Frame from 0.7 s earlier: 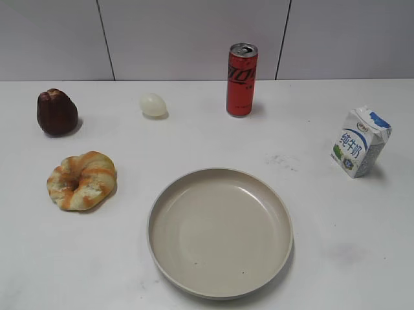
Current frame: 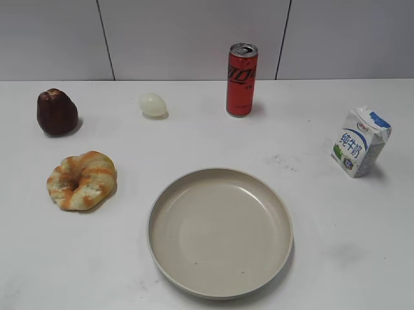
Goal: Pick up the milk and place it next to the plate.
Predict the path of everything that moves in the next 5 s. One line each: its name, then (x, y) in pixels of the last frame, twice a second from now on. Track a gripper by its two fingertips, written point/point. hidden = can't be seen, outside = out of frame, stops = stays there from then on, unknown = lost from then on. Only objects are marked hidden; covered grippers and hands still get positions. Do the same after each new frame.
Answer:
white and blue milk carton: (361, 142) (361, 142) (361, 142) (361, 142) (361, 142) (351, 134) (342, 127) (339, 134) (357, 190) (339, 185) (323, 186)
robot's right gripper: outside outside outside (364, 104)/(398, 95) (354, 136)/(383, 129) (356, 146)/(374, 142) (368, 140)/(383, 137) (334, 132)/(348, 123) (358, 197)/(370, 184) (345, 195)/(354, 181) (339, 193)/(344, 176)

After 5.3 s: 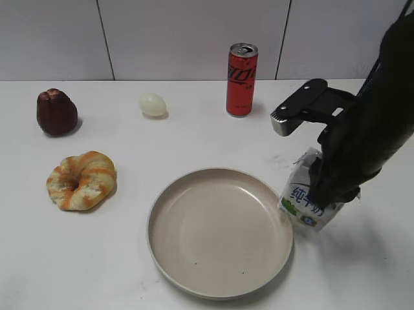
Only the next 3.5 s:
white and blue milk carton: (314, 191) (318, 173) (319, 220) stops
round beige plate: (220, 233) (216, 247) (212, 249) stops
robot's right gripper: (319, 200)/(329, 186) (312, 184)/(328, 176) (315, 216)/(334, 210) (301, 204)/(339, 191) (394, 79)/outside outside outside outside

